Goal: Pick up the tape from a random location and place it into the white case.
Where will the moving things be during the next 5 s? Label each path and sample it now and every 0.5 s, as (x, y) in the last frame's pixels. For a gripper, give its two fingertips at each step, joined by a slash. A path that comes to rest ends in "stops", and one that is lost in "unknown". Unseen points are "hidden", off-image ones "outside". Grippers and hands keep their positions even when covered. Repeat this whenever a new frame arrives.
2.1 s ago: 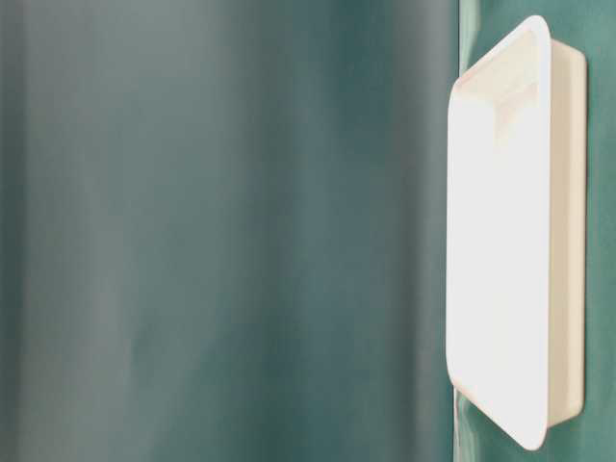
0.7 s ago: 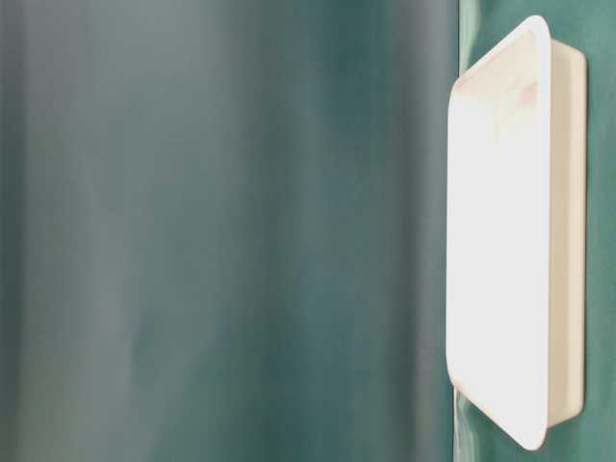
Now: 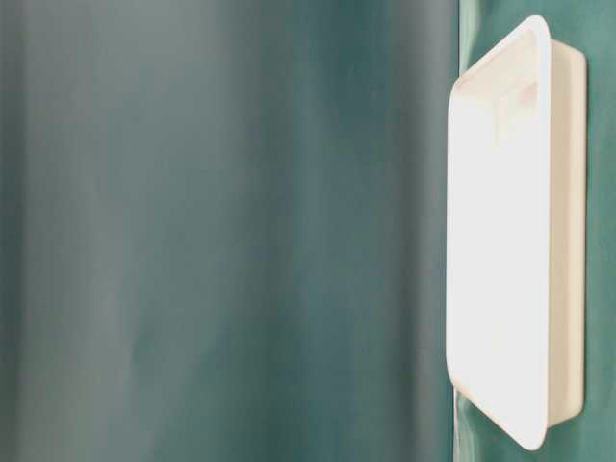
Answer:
left gripper: outside outside outside outside (105, 303)/(22, 374) (122, 186)/(52, 241) (184, 190)/(141, 247) (271, 208)/(263, 274) (303, 231)/(311, 304) (304, 223)/(314, 295) outside

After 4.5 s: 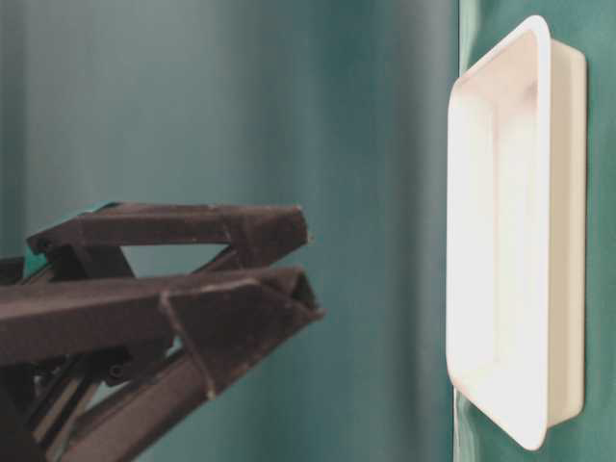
white tape roll: hidden hidden hidden hidden hidden hidden hidden hidden hidden (604, 313) (354, 318)
left gripper: (304, 223)/(314, 295) outside outside outside outside outside outside outside outside (577, 260)/(595, 287) (347, 268)/(355, 300)

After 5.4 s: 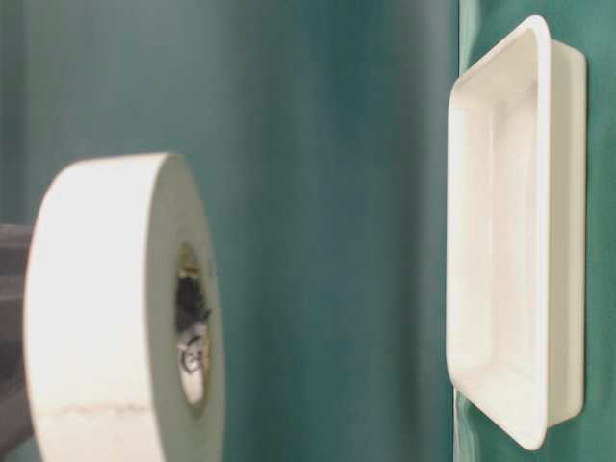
white tape roll: (124, 329) (128, 330) (131, 328) (154, 293) (202, 238) (228, 218) (240, 220) (250, 223) (369, 242) (471, 243) (516, 251)
left gripper: (187, 287)/(192, 310) (191, 288)/(196, 312) (193, 286)/(199, 310) (207, 258)/(212, 277) (231, 223)/(235, 235) (245, 213)/(247, 221) (253, 218)/(254, 225) (262, 223)/(263, 229) (376, 244)/(377, 250) (478, 246)/(481, 250) (521, 252)/(524, 257)

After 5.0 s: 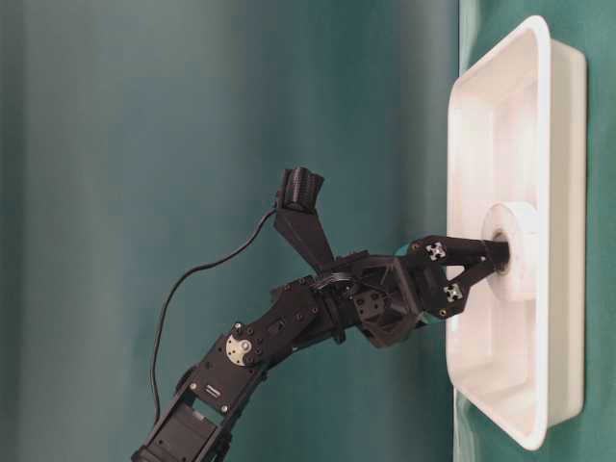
white tape roll: (515, 251) (532, 251) stops
left gripper: (522, 253)/(525, 258) (501, 237)/(508, 234) (430, 235)/(436, 232) (275, 254)/(277, 249) (236, 279)/(241, 263) (239, 270)/(245, 258) (239, 259)/(248, 262) (206, 344)/(206, 326) outside outside outside

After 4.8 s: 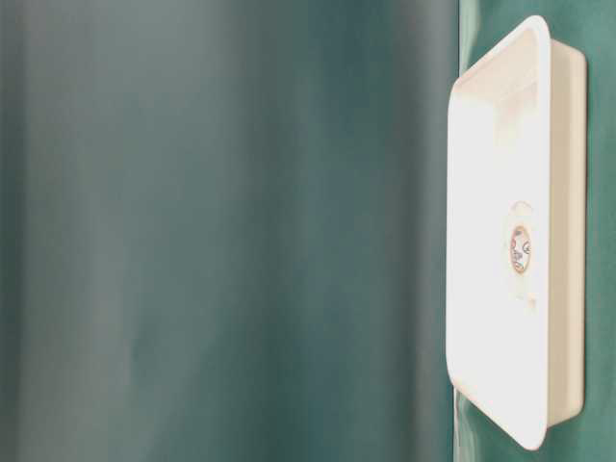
right gripper: outside outside outside outside outside outside (377, 58)/(356, 64) (377, 61)/(357, 68) (449, 46)/(433, 56) (523, 21)/(510, 32) (549, 5)/(538, 15)

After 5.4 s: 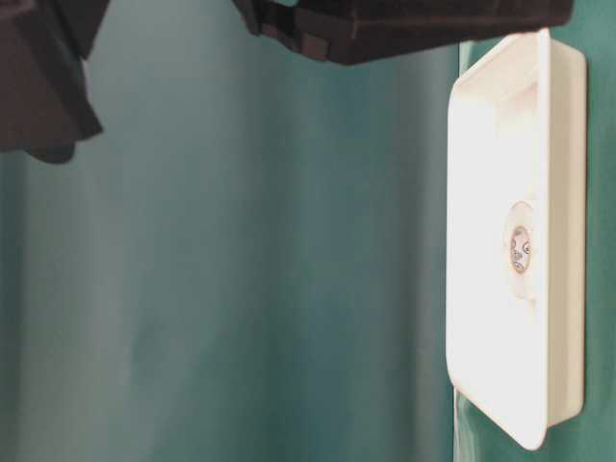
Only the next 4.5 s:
teal tape roll: hidden hidden hidden hidden hidden hidden hidden hidden (589, 5) (372, 7)
right gripper: (571, 8)/(560, 19) outside outside outside outside outside outside outside (592, 6)/(582, 15) (378, 7)/(370, 17)

